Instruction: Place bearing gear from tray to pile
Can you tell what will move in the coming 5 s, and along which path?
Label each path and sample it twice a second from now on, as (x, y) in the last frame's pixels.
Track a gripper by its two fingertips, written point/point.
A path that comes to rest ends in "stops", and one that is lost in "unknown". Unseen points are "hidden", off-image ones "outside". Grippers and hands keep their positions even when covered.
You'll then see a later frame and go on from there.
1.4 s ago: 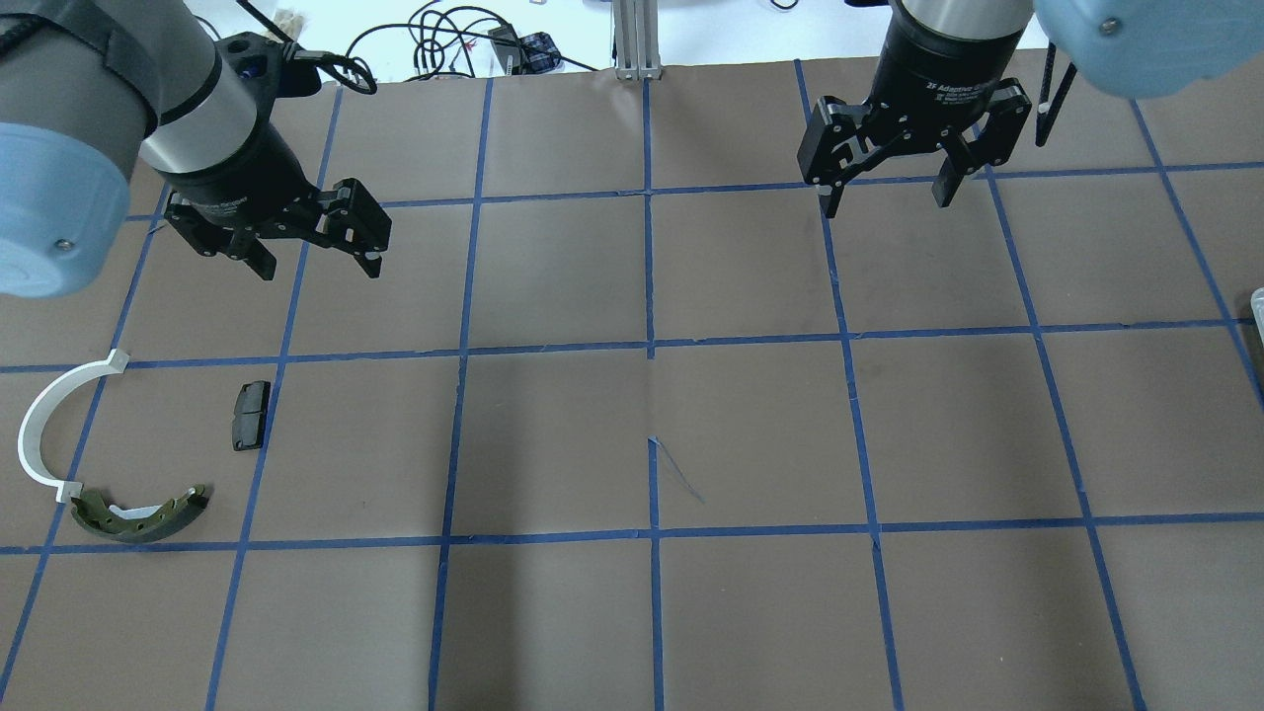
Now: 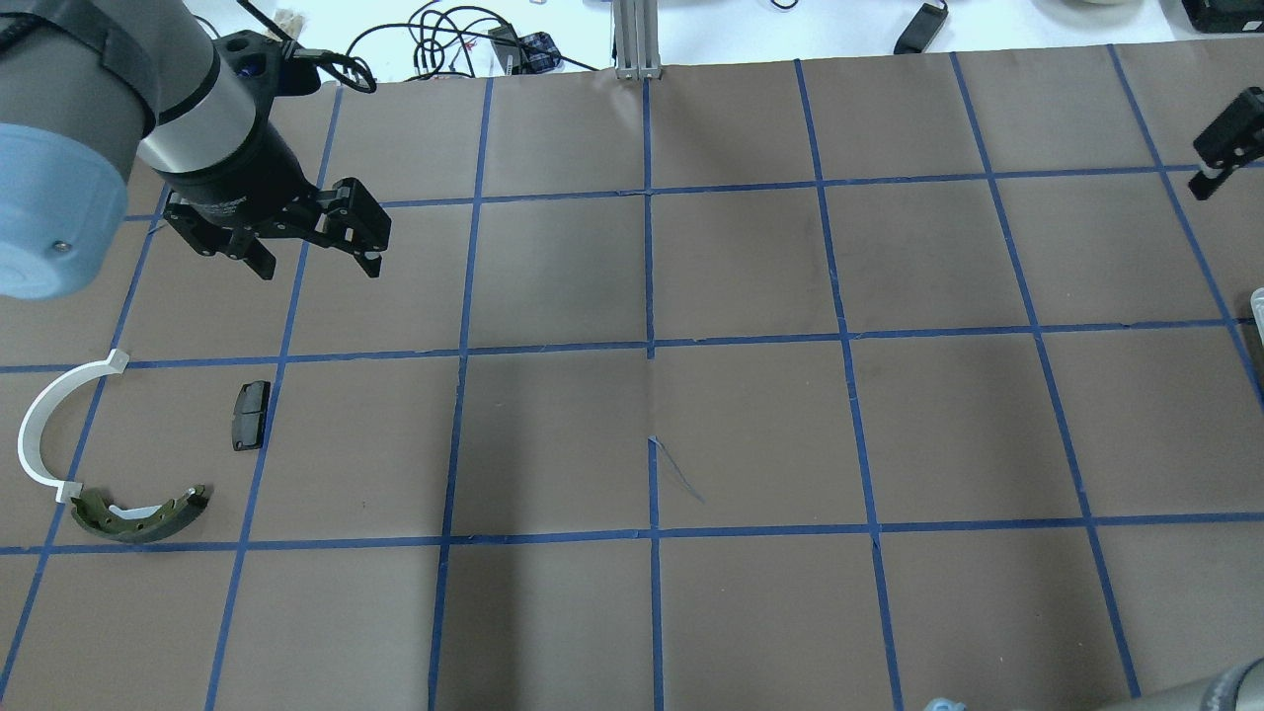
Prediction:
small black bearing gear: hidden hidden hidden hidden hidden hidden hidden hidden (1181, 251) (998, 265) (771, 318)
robot's left gripper: (271, 275)/(369, 272) (270, 275)/(368, 272) (275, 276)/(372, 273) (278, 283)/(376, 280) (279, 280)/(377, 278) (276, 275)/(374, 273) (276, 276)/(374, 273) (278, 281)/(376, 278) (275, 285)/(373, 283) (288, 316)/(384, 313) (285, 322)/(381, 320)
robot's right gripper: (1205, 190)/outside outside outside outside outside outside outside outside (1253, 265)/outside (971, 264)/(990, 259) (734, 326)/(753, 325)

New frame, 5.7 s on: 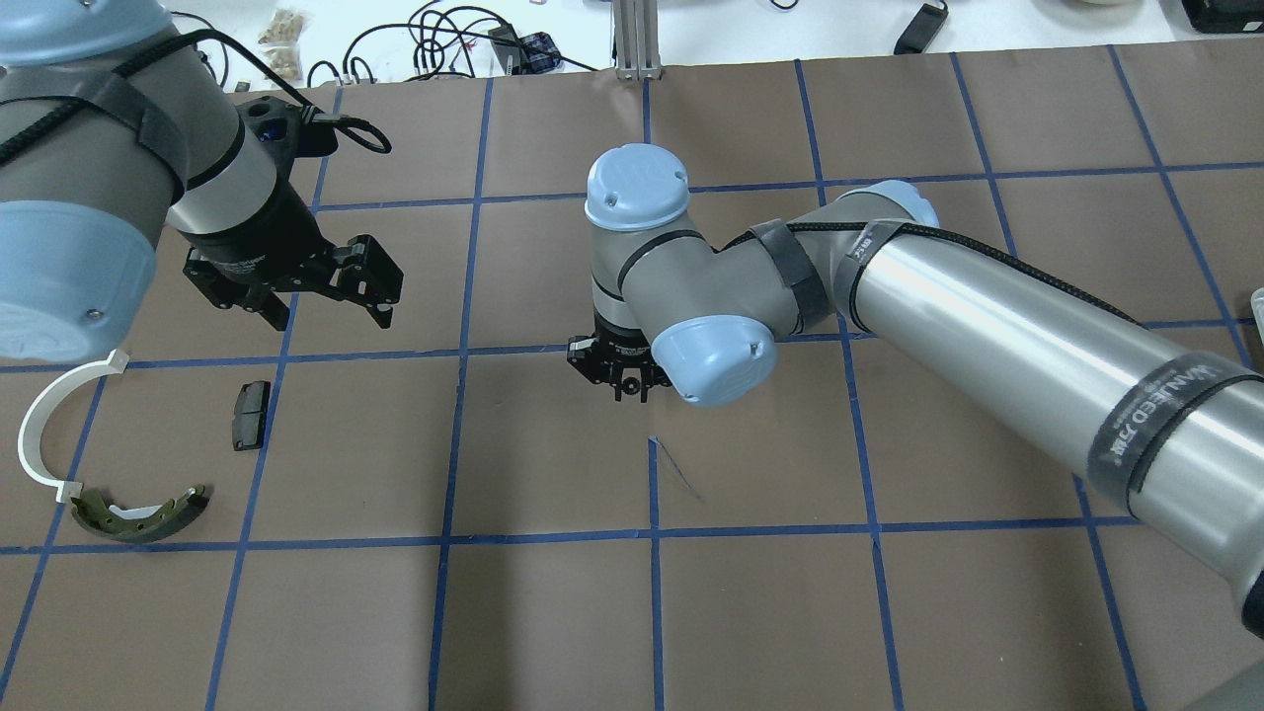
small black bearing gear: (630, 387) (619, 405) (618, 407) (618, 407) (618, 407) (618, 407) (607, 394) (592, 376) (542, 355) (400, 323) (276, 336)
robot's left gripper: (285, 326)/(381, 323) (294, 329)/(389, 326) (382, 350)/(469, 344) (509, 365)/(586, 371) (557, 383)/(627, 394) (571, 395)/(636, 406) (594, 409)/(635, 418) (606, 401)/(624, 404) (534, 351)/(552, 356) (391, 328)/(409, 331) (262, 342)/(279, 344)
robot's right gripper: (621, 392)/(640, 393) (622, 322)/(693, 323) (800, 262)/(874, 244) (1009, 249)/(1071, 213) (1166, 281)/(1198, 224) outside outside outside outside outside outside

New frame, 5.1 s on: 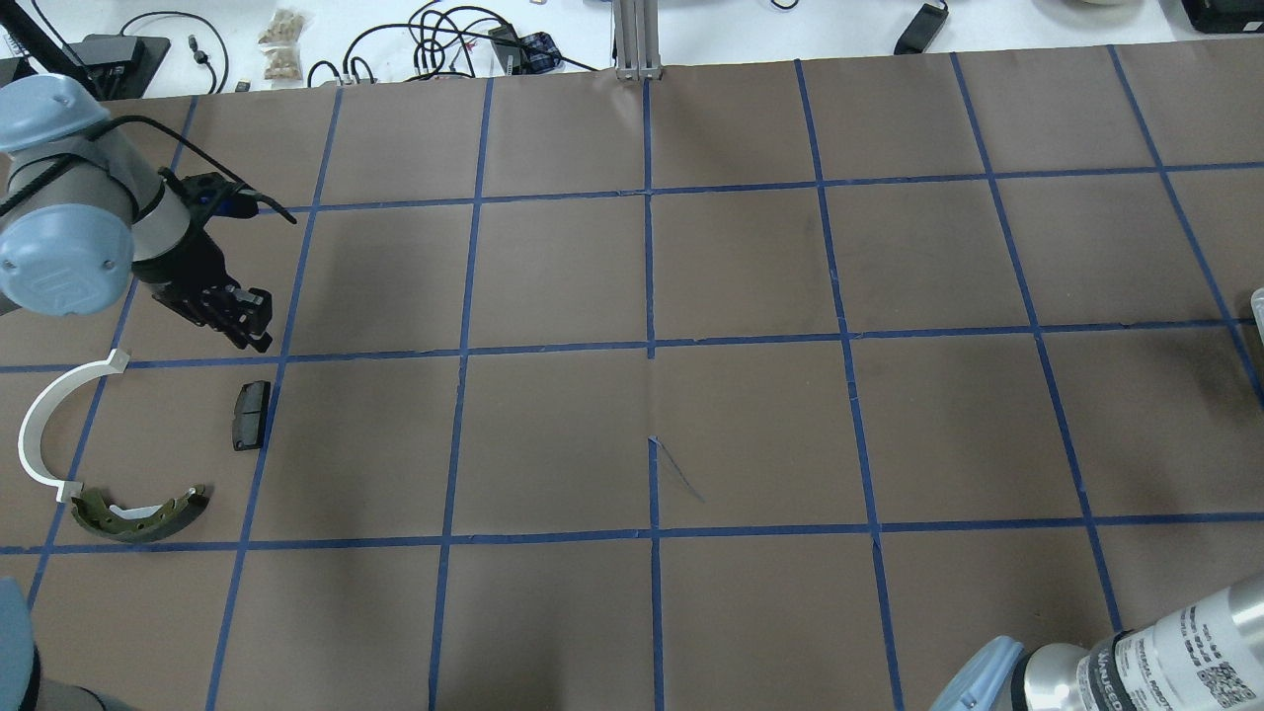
small black bearing gear: (251, 340) (174, 386) (165, 412) (176, 423) (184, 427) (187, 427) (190, 427) (190, 427) (190, 427) (190, 427) hidden
small black bearing gear: hidden (1234, 342) (1054, 309) (865, 307) (665, 364) (635, 398) (610, 425) stops
robot's left gripper: (239, 349)/(256, 351) (160, 395)/(176, 397) (155, 420)/(170, 422) (171, 437)/(186, 438) (170, 436)/(186, 438) (137, 422)/(188, 428) (120, 384)/(185, 388) (255, 331)/(326, 332) (389, 333)/(465, 336) (484, 367)/(557, 370) (537, 401)/(608, 412)
robot's right gripper: outside (1257, 345)/(1259, 329) (1047, 307)/(1057, 294) (807, 314)/(824, 306) (648, 370)/(667, 367) (606, 415)/(625, 415) (607, 373)/(672, 369) (683, 272)/(765, 265) (825, 175)/(923, 168) (854, 220)/(957, 211) (867, 261)/(971, 249)

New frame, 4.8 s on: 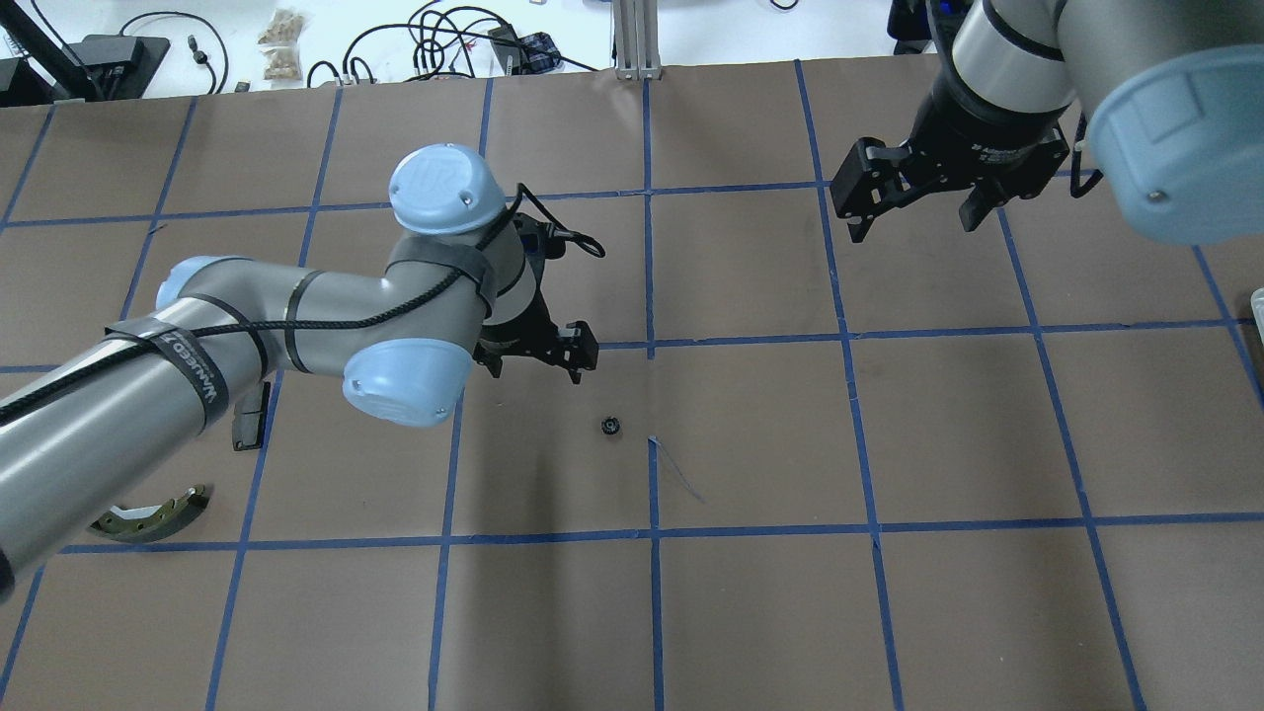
small black bearing gear: (610, 425) (610, 425) (610, 425) (610, 425) (576, 407) (492, 364) (335, 373) (173, 396) (167, 404) (160, 413) (154, 421)
robot's left gripper: (526, 393)/(597, 402) (549, 412)/(618, 424) (564, 417)/(626, 429) (575, 424)/(626, 434) (592, 415)/(610, 419) (503, 367)/(521, 371) (284, 361)/(303, 365) (154, 407)/(172, 409) (136, 424)/(152, 426) stops
robot's right gripper: (863, 256)/(966, 243) (872, 223)/(977, 209) (868, 225)/(971, 210) (871, 234)/(974, 218) stops

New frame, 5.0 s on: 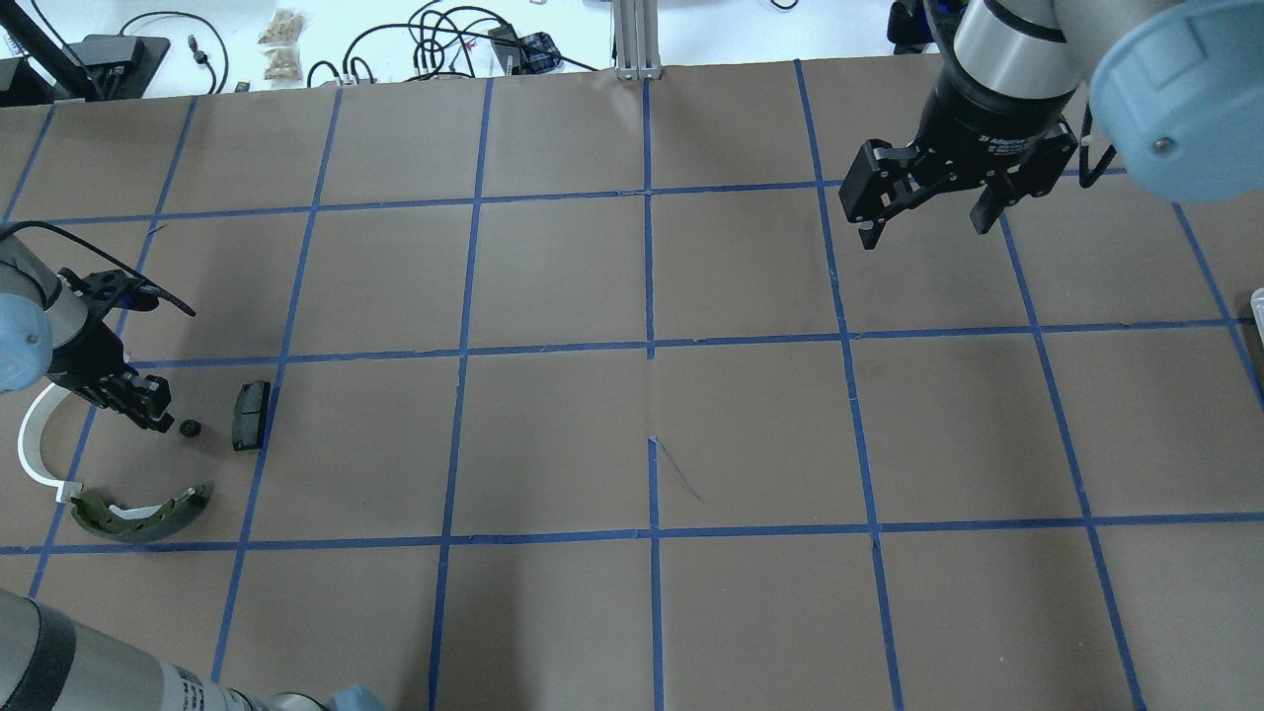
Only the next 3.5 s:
robot's left gripper: (141, 430)/(156, 433) (140, 431)/(155, 434) (126, 429)/(164, 435) (109, 410)/(173, 415) (163, 342)/(237, 338) (232, 303)/(318, 304) (291, 312)/(384, 324) (291, 323)/(387, 337)

